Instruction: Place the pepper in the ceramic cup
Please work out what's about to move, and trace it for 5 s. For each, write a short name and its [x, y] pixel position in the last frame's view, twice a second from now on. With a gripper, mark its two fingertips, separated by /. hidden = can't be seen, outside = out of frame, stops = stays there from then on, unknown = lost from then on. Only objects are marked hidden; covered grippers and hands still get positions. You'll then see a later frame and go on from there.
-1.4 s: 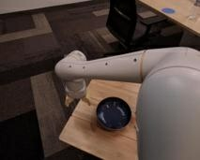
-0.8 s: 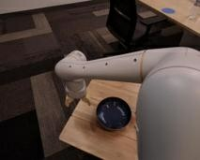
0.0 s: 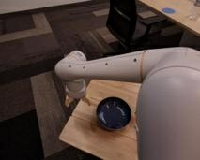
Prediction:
robot's right gripper: [70, 104]/[89, 102] [70, 104]/[89, 102] [70, 104]/[89, 102] [70, 104]/[89, 102] [71, 105]/[91, 102] [86, 104]/[105, 100] [88, 104]/[107, 100] [95, 106]/[114, 103] [110, 116]/[129, 112] [110, 116]/[129, 112] [124, 123]/[144, 119]

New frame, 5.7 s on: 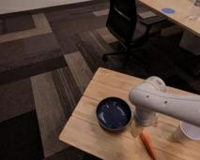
orange carrot: [147, 144] [147, 144] [147, 144] [148, 144] [151, 137] [155, 127] [159, 117] [166, 110] [175, 105] [183, 102] [187, 101]
robot's right gripper: [135, 133]/[152, 122] [133, 134]/[149, 122] [134, 135]/[148, 124] [134, 135]/[147, 125] [142, 131]/[144, 130] [148, 117]/[149, 117] [154, 100]/[156, 99] [155, 99]/[157, 98] [174, 88]/[175, 88] [184, 91]/[186, 90] [186, 89]/[187, 88]

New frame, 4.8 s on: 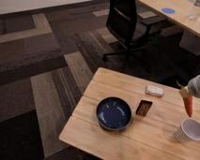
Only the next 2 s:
orange carrot: [187, 101] [187, 101] [189, 107] [190, 113] [191, 116]
robot's right gripper: [186, 89]/[188, 88] [187, 87]/[188, 86] [191, 93]/[193, 92] [192, 103]/[194, 102] [180, 107]/outside

